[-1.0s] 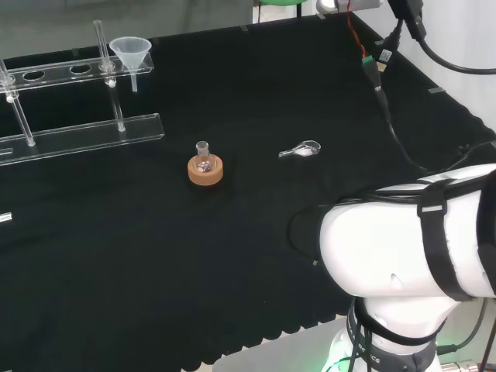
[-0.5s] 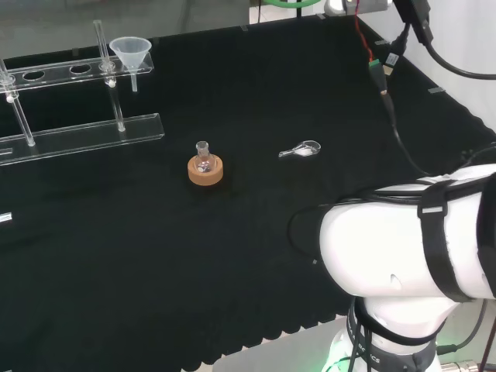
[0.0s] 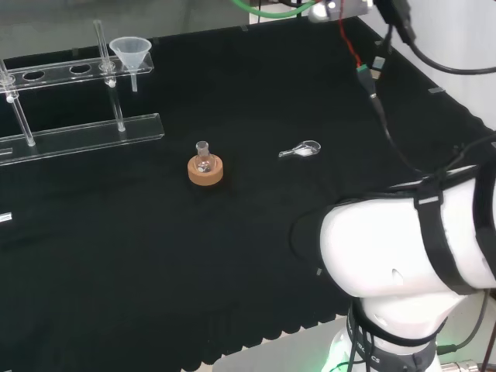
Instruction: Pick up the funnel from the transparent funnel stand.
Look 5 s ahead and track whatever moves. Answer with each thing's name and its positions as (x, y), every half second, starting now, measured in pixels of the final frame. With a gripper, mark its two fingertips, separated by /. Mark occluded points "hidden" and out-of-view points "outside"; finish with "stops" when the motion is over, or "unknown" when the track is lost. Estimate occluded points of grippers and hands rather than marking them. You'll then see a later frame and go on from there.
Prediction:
robot gripper: outside outside outside outside outside (103, 20)/(126, 0) (94, 31)/(117, 4) (95, 48)/(118, 20) (98, 48)/(120, 22) (104, 60)/(128, 33) (101, 64)/(126, 38)

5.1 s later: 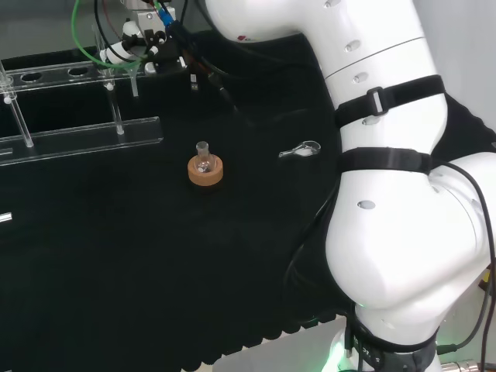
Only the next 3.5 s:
translucent plastic funnel: (131, 63) (130, 60) (129, 58) (129, 56) (129, 56) (129, 22) (137, 2) hidden
transparent funnel stand: (73, 103) (75, 99) (78, 96) stops
robot gripper: (100, 64)/(126, 40) (104, 66)/(128, 41) (108, 67)/(130, 43) (112, 68)/(131, 45) (112, 70)/(130, 47) (113, 32)/(130, 12) outside outside

